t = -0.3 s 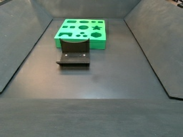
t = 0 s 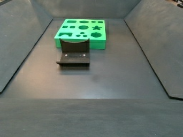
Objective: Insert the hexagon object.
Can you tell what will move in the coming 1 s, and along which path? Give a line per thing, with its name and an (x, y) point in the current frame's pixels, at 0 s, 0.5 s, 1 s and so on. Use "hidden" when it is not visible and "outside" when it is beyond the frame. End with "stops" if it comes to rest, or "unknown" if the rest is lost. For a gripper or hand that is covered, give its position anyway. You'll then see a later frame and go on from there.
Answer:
red hexagonal peg: hidden (98, 1) (95, 16)

